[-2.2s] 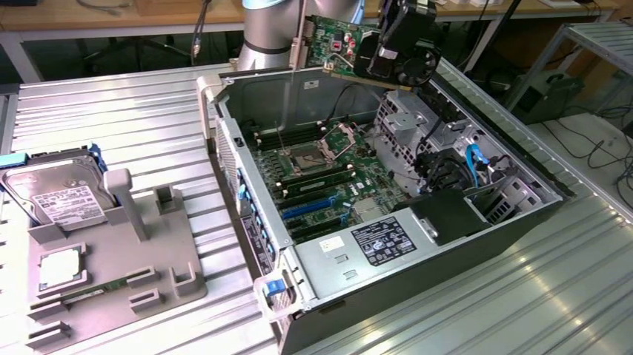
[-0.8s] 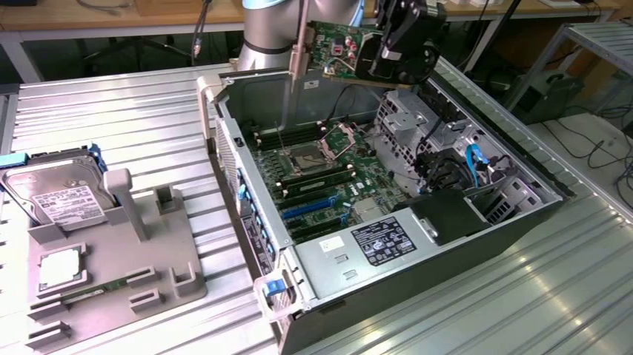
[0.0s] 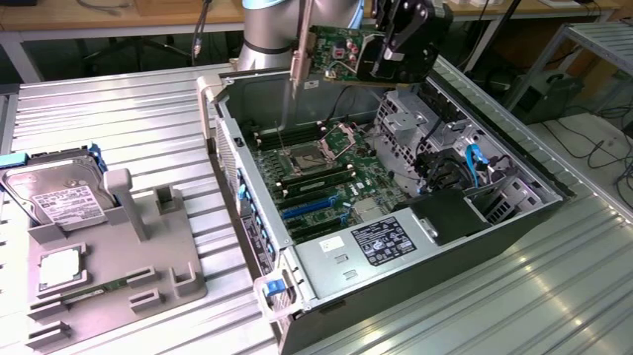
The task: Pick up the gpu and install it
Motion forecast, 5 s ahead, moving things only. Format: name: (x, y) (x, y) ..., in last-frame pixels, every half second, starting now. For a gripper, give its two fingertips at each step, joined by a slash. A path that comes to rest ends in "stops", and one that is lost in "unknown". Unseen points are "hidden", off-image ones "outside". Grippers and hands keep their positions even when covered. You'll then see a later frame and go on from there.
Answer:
green graphics card with black fan: (365, 55) (366, 56) (367, 58) (367, 59) (368, 60) (369, 62) (370, 63) (371, 64) stops

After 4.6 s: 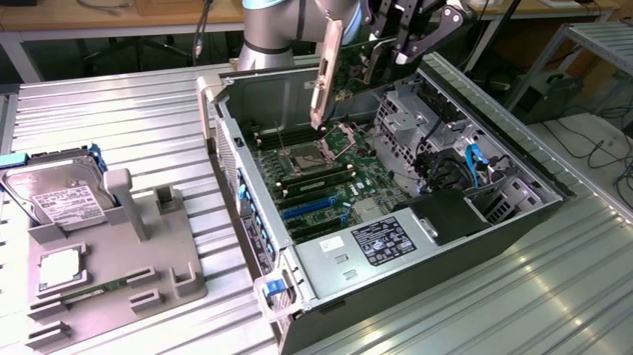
green graphics card with black fan: (374, 67) (371, 69) (369, 71) (368, 73) (367, 76) (366, 78) stops
gripper: (375, 71)/(386, 79) (374, 73)/(385, 82) (373, 76)/(383, 84) (373, 78)/(382, 86) (371, 81)/(380, 90) (370, 83)/(379, 92) stops

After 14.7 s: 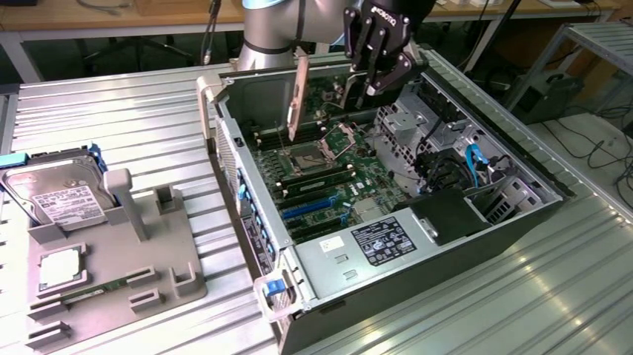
green graphics card with black fan: (350, 95) (349, 96) (349, 98) (348, 99) (347, 101) (346, 102) (346, 104) (345, 105) stops
gripper: (355, 97)/(362, 106) (354, 99)/(361, 107) (354, 101)/(361, 109) (353, 102)/(360, 110) (353, 104)/(360, 112) (352, 105)/(359, 114) (352, 107)/(359, 115) (352, 108)/(358, 116) stops

